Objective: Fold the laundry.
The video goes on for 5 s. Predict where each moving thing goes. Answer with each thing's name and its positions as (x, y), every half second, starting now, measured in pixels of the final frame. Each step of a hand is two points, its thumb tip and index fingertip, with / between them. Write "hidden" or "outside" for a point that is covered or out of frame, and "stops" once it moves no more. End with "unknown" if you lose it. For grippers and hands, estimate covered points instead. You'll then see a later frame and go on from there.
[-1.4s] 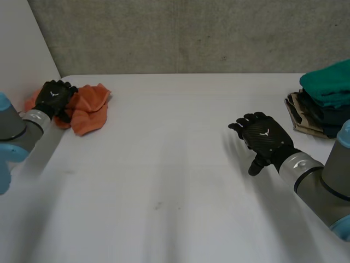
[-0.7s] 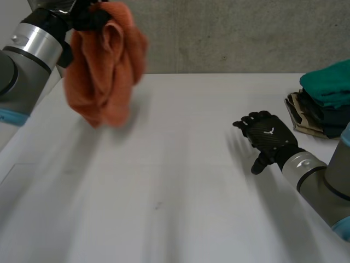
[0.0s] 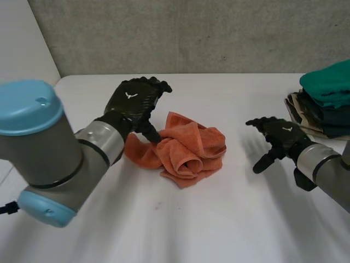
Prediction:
orange towel: (180, 150) (186, 140) (192, 131) (196, 125) (190, 131) (184, 137) (180, 140) (187, 114) (195, 127) (184, 47) (178, 104)
left robot hand: (158, 141)/(170, 90) (152, 121)/(161, 83) (146, 102)/(152, 76) (139, 91)/(145, 74) (133, 113)/(143, 92) (127, 136)/(141, 110) (117, 148)/(132, 124) (93, 98)/(100, 78) (94, 84)/(94, 66) (79, 40)/(75, 20) (81, 85)/(79, 68)
right robot hand: (255, 170)/(247, 123) (249, 142)/(239, 104) (242, 114)/(232, 85) (237, 97)/(225, 75) (236, 122)/(222, 99) (234, 147)/(219, 124) (235, 162)/(219, 137) (270, 105)/(255, 84) (276, 108)/(260, 90) (267, 67)/(252, 40) (245, 138)/(233, 104)

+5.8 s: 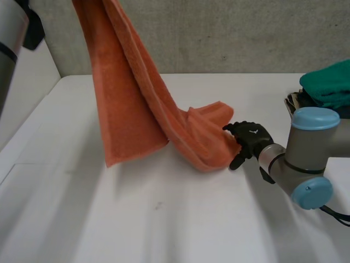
orange towel: (148, 101) (130, 108) (134, 137) (141, 129) (148, 121) (157, 107) (174, 71) (191, 36) (191, 103) (191, 153) (189, 134)
left robot hand: outside outside (89, 48)/(91, 26) (74, 49)/(74, 29) (59, 50)/(58, 32) (48, 48)/(44, 31) (48, 35)/(44, 19) (49, 22)/(44, 7) (50, 100)/(50, 86) (51, 158)/(54, 145) (46, 132)/(47, 119)
right robot hand: (232, 168)/(224, 128) (211, 174)/(199, 141) (200, 180)/(181, 157) (237, 139)/(220, 118) (274, 98)/(259, 79) (304, 61)/(291, 44) (305, 40)/(297, 23) (305, 19)/(304, 3) (314, 102)/(300, 82) (322, 162)/(299, 140) (331, 130)/(310, 107)

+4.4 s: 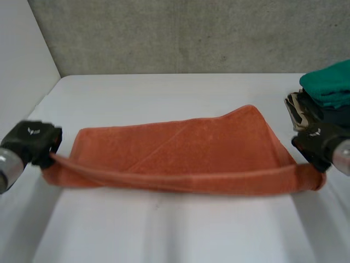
orange towel: (191, 156) (189, 138) (187, 120) (185, 98) (182, 74) (180, 80) (186, 153) (186, 156) (186, 152) (186, 152) (230, 156)
left robot hand: (52, 163)/(55, 150) (47, 137)/(48, 124) (43, 111)/(42, 98) (47, 90)/(45, 77) (58, 73)/(55, 59) (75, 83)/(72, 70) (66, 183)/(76, 163) (71, 147)/(77, 123) (84, 145)/(90, 109) (92, 151)/(98, 103) (91, 151)/(97, 101)
right robot hand: (320, 169)/(297, 146) (329, 137)/(308, 113) (338, 105)/(318, 80) (330, 84)/(314, 59) (310, 70)/(300, 46) (287, 85)/(279, 66) (308, 172)/(288, 151) (293, 139)/(280, 118) (282, 138)/(270, 113) (301, 168)/(288, 140) outside

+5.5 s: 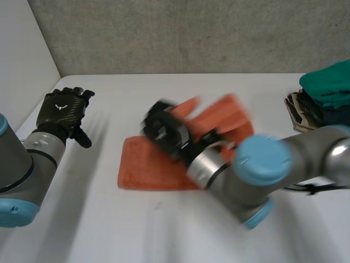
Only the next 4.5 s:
orange towel: (189, 151) (184, 154) (179, 158) (194, 162) (189, 166) (180, 167) (179, 167) (178, 168) (177, 166) (194, 145)
left robot hand: (89, 145)/(93, 94) (113, 145)/(116, 98) (137, 144)/(139, 103) (122, 152)/(128, 102) (111, 147)/(116, 92) (148, 160)/(156, 107) (163, 180)/(170, 131) (173, 169)/(197, 115) (185, 158)/(223, 102) (179, 149)/(217, 92)
right robot hand: (170, 118)/(156, 110) (195, 146)/(180, 129) (220, 174)/(205, 149) (253, 170)/(239, 147) (197, 162)/(184, 141) (189, 163)/(176, 126) (211, 176)/(191, 131) (195, 200)/(171, 155) (184, 200)/(163, 162) (199, 163)/(183, 133)

